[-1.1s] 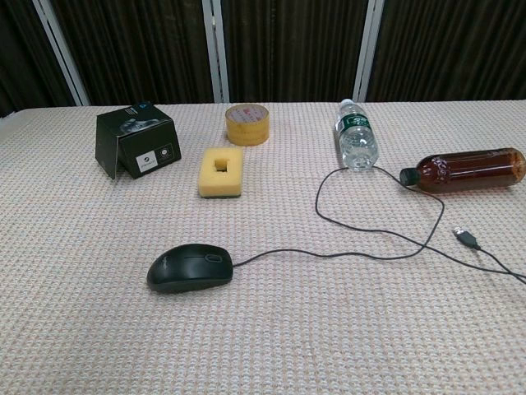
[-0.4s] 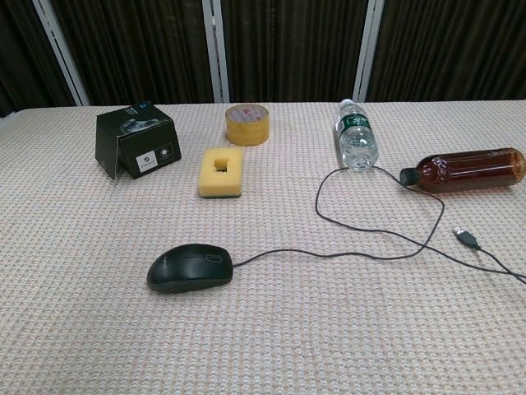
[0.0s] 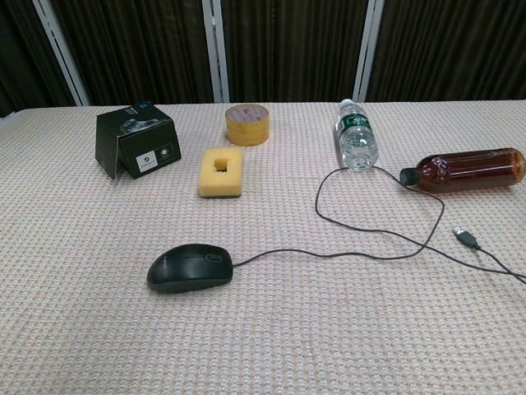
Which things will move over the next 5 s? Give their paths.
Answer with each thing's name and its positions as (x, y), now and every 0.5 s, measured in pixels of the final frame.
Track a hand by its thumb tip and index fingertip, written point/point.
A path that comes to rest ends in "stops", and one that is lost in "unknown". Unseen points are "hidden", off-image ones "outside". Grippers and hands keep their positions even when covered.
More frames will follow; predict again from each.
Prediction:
black USB plug of mouse cable: (466, 238) (466, 238) (466, 238) (466, 238) (466, 238) (466, 238) (472, 237) (486, 237) (487, 231) (478, 178) (480, 119)
right robot hand: outside outside (471, 176)/(475, 147) (453, 211)/(459, 187) (456, 228)/(462, 203) (464, 247)/(468, 219) (466, 245)/(472, 220) (478, 246)/(487, 225) (478, 239)/(490, 223) (468, 186)/(482, 171) (468, 128)/(485, 114)

